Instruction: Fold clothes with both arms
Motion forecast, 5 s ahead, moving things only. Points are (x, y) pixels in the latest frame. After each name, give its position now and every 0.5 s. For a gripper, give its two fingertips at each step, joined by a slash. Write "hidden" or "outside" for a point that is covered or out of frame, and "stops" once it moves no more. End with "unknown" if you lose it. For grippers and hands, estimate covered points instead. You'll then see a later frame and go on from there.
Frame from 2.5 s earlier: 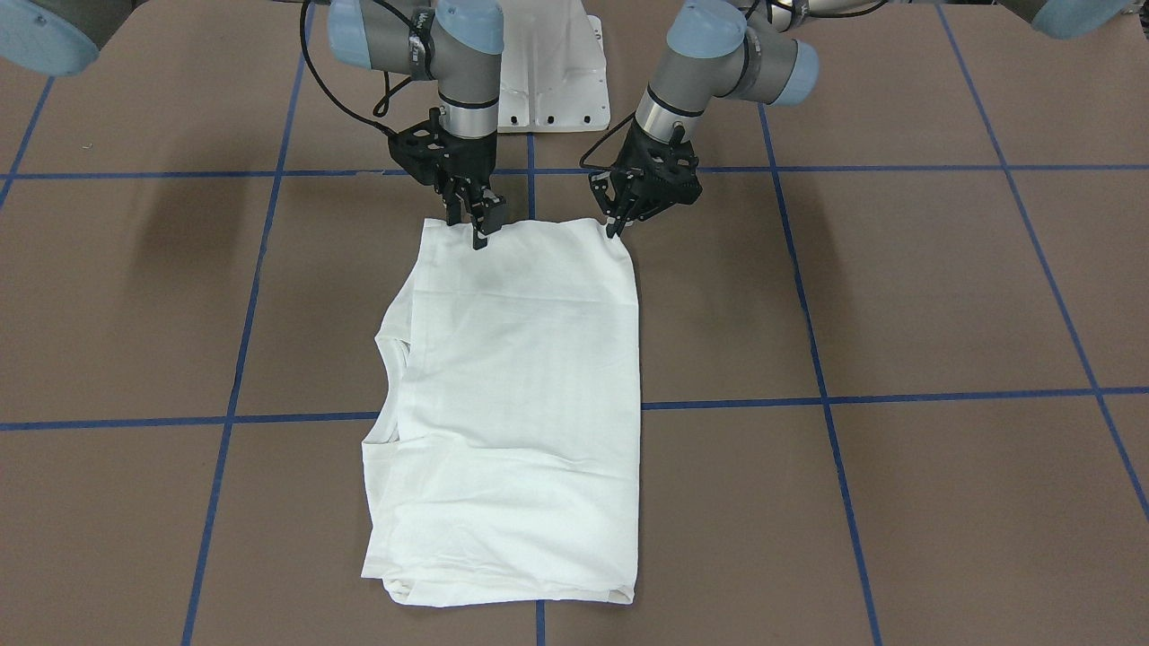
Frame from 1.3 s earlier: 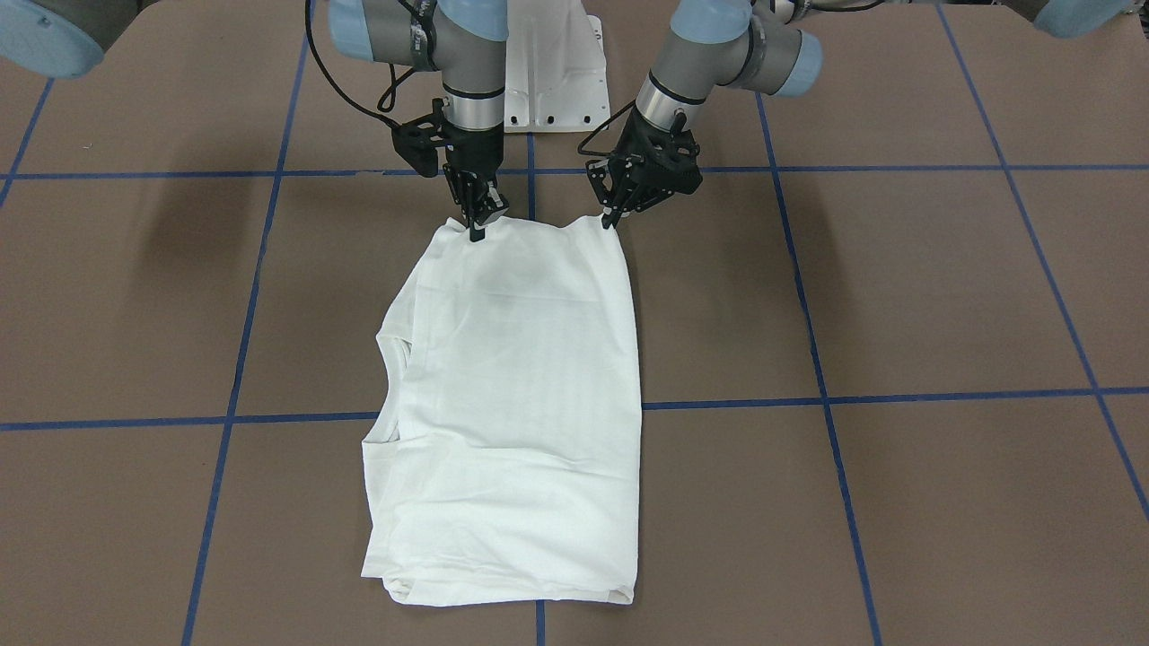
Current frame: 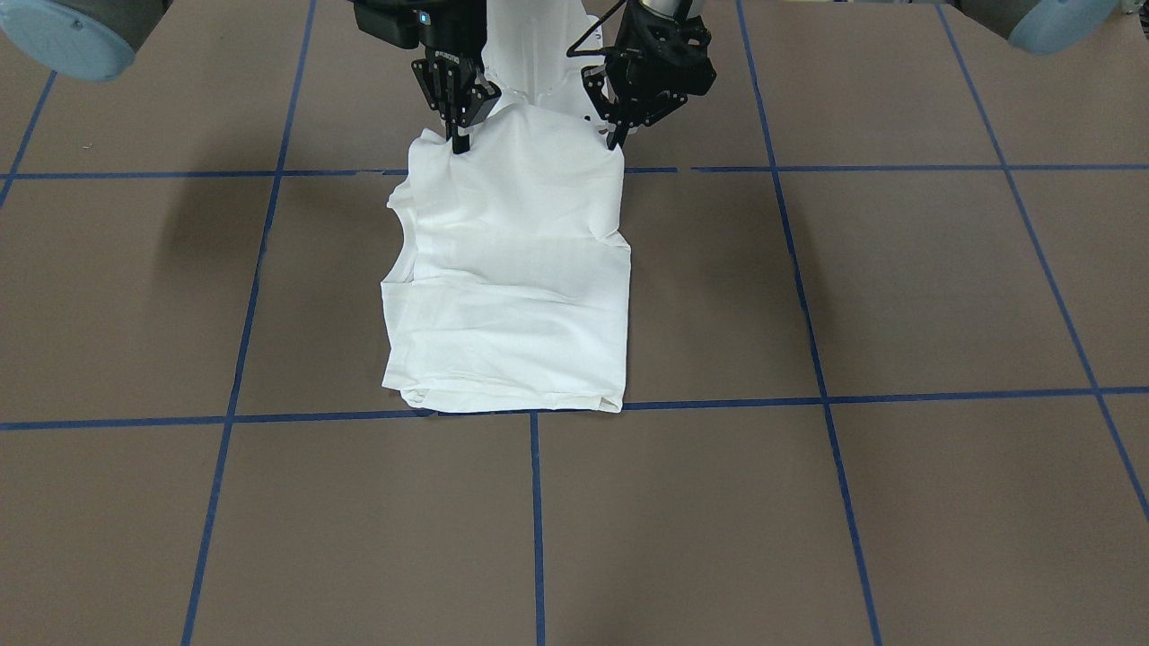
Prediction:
white T-shirt: (510, 266) (508, 292) (507, 318) (505, 330) stops
robot's left gripper: (614, 147)/(613, 147) (623, 229)/(622, 229) (617, 303)/(616, 303) (610, 364)/(609, 364) (611, 379)/(610, 379) (646, 371)/(607, 366) (717, 356)/(647, 339) (721, 355)/(651, 337) (722, 354)/(652, 337) (706, 350)/(638, 339) (657, 346)/(592, 340)
robot's right gripper: (459, 151)/(456, 150) (450, 215)/(447, 214) (453, 277)/(449, 275) (456, 334)/(453, 332) (450, 354)/(446, 351) (481, 361)/(433, 339) (519, 326)/(458, 309) (504, 358)/(443, 341) (454, 457)/(387, 436) (434, 491)/(358, 475) (420, 465)/(340, 458)

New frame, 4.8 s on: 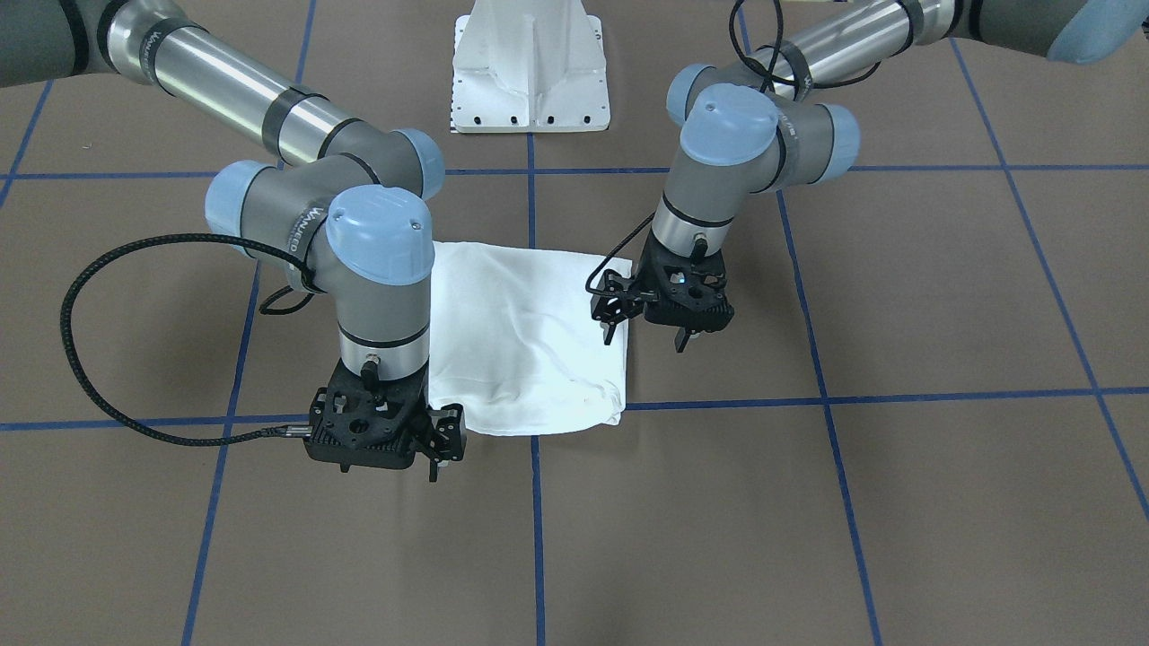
robot's left gripper: (676, 348)/(610, 341) (643, 357)/(581, 353) (645, 394)/(581, 396) (679, 461)/(612, 469) (694, 444)/(622, 447) (819, 346)/(737, 336) (1030, 313)/(939, 299) (1135, 297)/(1048, 295) outside outside outside
robot's right gripper: (431, 477)/(351, 467) (410, 455)/(330, 450) (403, 454)/(323, 448) (400, 452)/(321, 446) (399, 446)/(320, 441) (299, 424)/(217, 427) (84, 412)/outside outside outside outside outside

